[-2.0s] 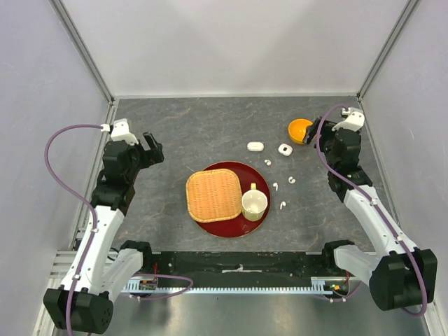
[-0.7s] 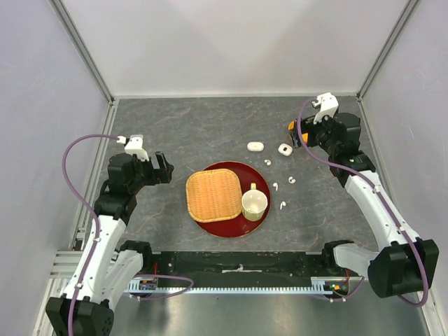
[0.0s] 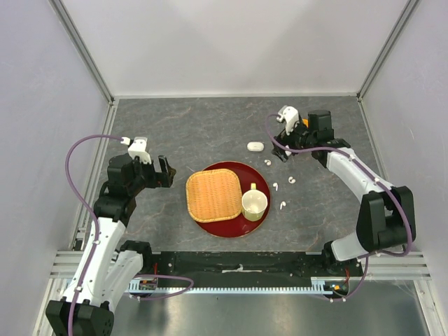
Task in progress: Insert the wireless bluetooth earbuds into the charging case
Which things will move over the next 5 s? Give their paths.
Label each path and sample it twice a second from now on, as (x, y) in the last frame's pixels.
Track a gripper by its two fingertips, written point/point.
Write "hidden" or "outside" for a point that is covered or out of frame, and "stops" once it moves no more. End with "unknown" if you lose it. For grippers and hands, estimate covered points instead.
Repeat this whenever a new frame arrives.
white oblong charging case: (255, 146) (255, 146) (255, 146) (255, 146) (255, 146) (255, 146) (254, 149) (253, 147) (253, 138) (248, 140) (237, 156)
robot's left gripper: (153, 169)/(174, 170) (153, 169)/(175, 170) (153, 169)/(175, 171) (154, 170)/(175, 171) (155, 170)/(176, 172) (155, 170)/(176, 172) (155, 170)/(176, 172) (155, 170)/(177, 172) (155, 170)/(176, 171) (176, 167)/(192, 168) (199, 166)/(213, 170)
robot's right gripper: (273, 151)/(287, 136) (267, 156)/(272, 139) (262, 154)/(264, 138) (260, 155)/(262, 140) (260, 153)/(260, 137) (260, 156)/(260, 142) (259, 155)/(259, 145) (259, 155)/(259, 147) (258, 152)/(260, 144) (249, 149)/(252, 139) (240, 166)/(242, 154)

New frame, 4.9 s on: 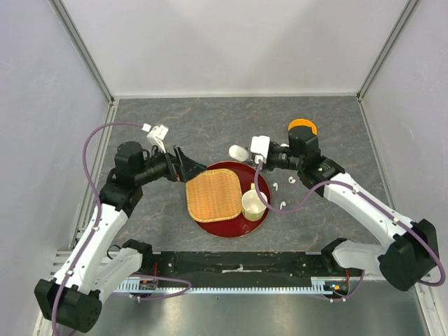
white oblong charging case: (239, 153) (231, 171) (229, 175) (229, 175) (228, 174) (228, 172) (220, 168) (215, 167) (212, 169) (213, 169) (217, 171)
robot's left gripper: (193, 165)/(206, 167) (212, 167)/(226, 171) (218, 170)/(229, 173) (221, 171)/(230, 174) (225, 172)/(233, 174) (228, 172)/(231, 173) (220, 169)/(224, 170) (214, 166)/(218, 169) (213, 168)/(216, 172) (214, 167)/(216, 172) (218, 169)/(220, 174)
robot's right gripper: (242, 162)/(244, 150) (233, 180)/(233, 168) (232, 182)/(233, 171) (232, 183)/(233, 172) (231, 182)/(232, 170) (231, 180)/(232, 169) (236, 182)/(244, 157) (233, 156)/(251, 147) (227, 162)/(236, 171) (224, 160)/(228, 176) (222, 161)/(223, 177)

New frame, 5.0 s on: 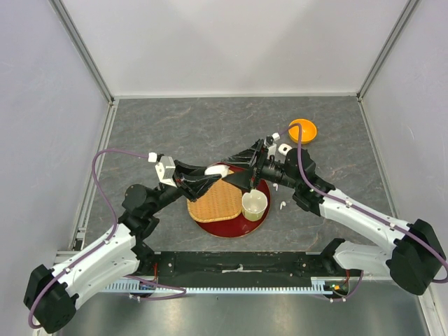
robot's left gripper: (218, 169)/(220, 174) (218, 169)/(221, 174) (219, 169)/(222, 174) (220, 170)/(223, 175) (221, 171)/(224, 175) (222, 171)/(227, 180) (221, 170)/(226, 178) (223, 169)/(227, 176) (225, 170)/(227, 175) stops

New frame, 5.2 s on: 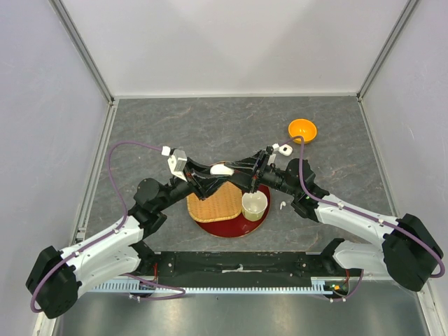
white oblong charging case: (222, 170) (222, 170) (222, 170) (222, 171) (222, 171) (222, 171) (219, 174) (215, 181) (215, 183) stops
robot's left gripper: (228, 171)/(230, 175) (229, 171)/(231, 176) (228, 169)/(231, 175) (227, 169)/(230, 175) (227, 170)/(230, 174) (228, 170)/(230, 175) (227, 172)/(230, 176) (219, 179)/(221, 185) (221, 181)/(223, 187) (224, 182)/(226, 189) (225, 187)/(226, 193)
robot's right gripper: (225, 166)/(223, 176) (225, 167)/(223, 176) (225, 167)/(223, 176) (225, 168)/(223, 177) (225, 167)/(223, 177) (225, 167)/(223, 177) (225, 164)/(223, 180) (233, 160)/(241, 162) (226, 184)/(238, 175) (223, 186)/(237, 177) (222, 180)/(236, 172)

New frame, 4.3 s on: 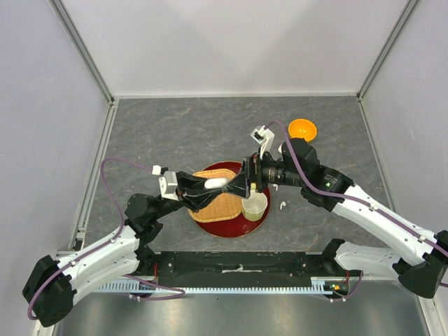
white oblong charging case: (217, 183) (217, 185) (218, 186) (213, 185) (208, 185) stops
robot's left gripper: (223, 181)/(225, 188) (224, 184)/(226, 190) (224, 188)/(226, 195) (220, 186)/(222, 193) (215, 185)/(217, 192) stops
robot's right gripper: (223, 188)/(236, 178) (223, 185)/(237, 176) (221, 176)/(235, 170) (240, 157)/(256, 152) (290, 146)/(307, 154) (290, 181)/(298, 191) (290, 178)/(295, 186) (290, 179)/(294, 186) (291, 179)/(294, 184) (292, 180)/(294, 183) (294, 177)/(296, 180)

